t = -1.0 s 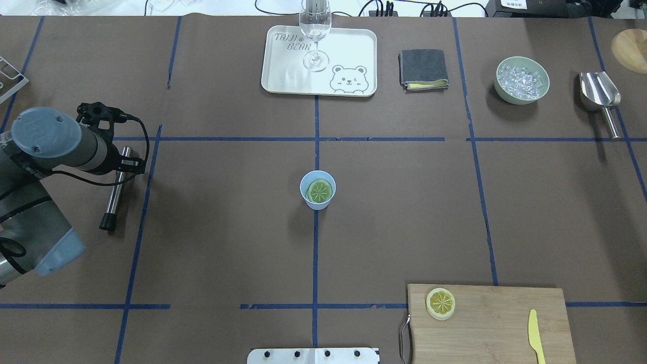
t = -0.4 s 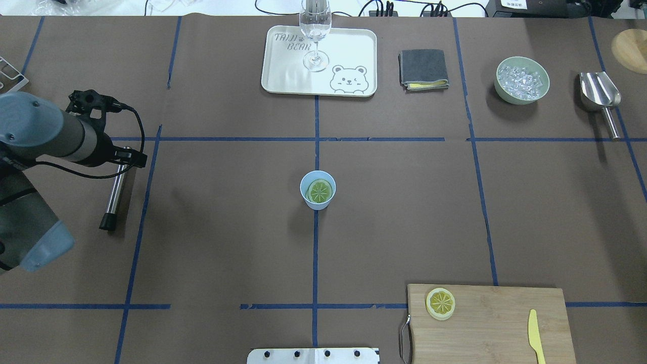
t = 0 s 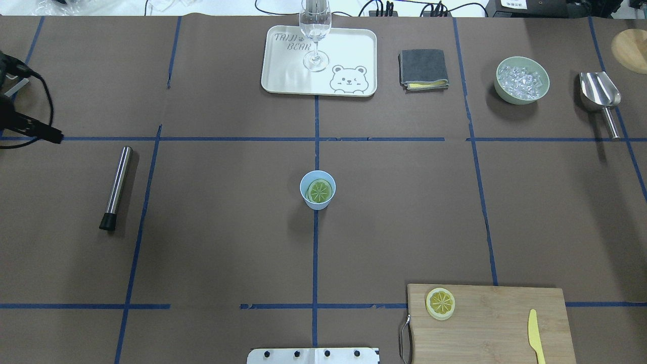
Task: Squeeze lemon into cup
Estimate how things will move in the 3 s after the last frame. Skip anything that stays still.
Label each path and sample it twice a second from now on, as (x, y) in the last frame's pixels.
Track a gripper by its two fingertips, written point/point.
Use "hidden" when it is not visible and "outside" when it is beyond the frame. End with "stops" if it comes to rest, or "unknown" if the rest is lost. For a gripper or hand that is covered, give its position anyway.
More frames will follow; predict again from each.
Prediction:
robot's left gripper: (20, 124)/(58, 138) outside outside outside outside stops

